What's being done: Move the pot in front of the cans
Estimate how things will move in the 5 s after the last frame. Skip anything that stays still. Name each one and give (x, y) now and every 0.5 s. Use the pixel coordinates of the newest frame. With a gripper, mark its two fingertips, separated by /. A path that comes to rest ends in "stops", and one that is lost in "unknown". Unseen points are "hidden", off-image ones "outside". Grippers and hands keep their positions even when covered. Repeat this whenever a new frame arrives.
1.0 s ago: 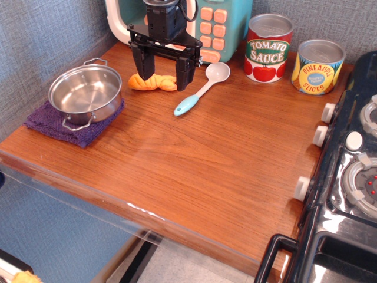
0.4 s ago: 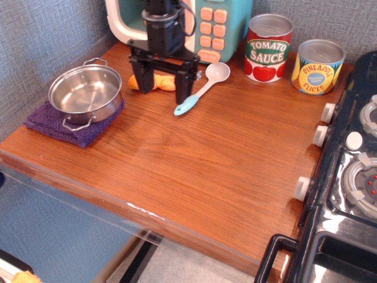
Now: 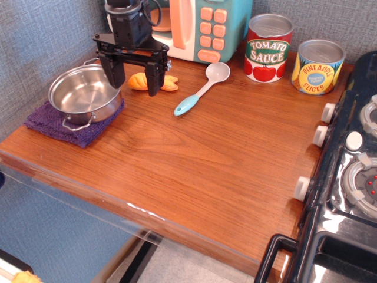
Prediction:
silver two-handled pot: (86, 94) (86, 94) (86, 94) (88, 92) (92, 90) (179, 94) (232, 105) (234, 108) (237, 111) stops
black robot gripper: (117, 87)/(153, 95) (106, 90)/(142, 98) (103, 102)/(138, 110) (112, 103)/(130, 109) (117, 97)/(125, 102) (203, 104)/(211, 110) (256, 119)/(262, 125) (256, 114)/(270, 122) (254, 103)/(282, 113) (202, 79)/(240, 87) (153, 75)/(189, 84)

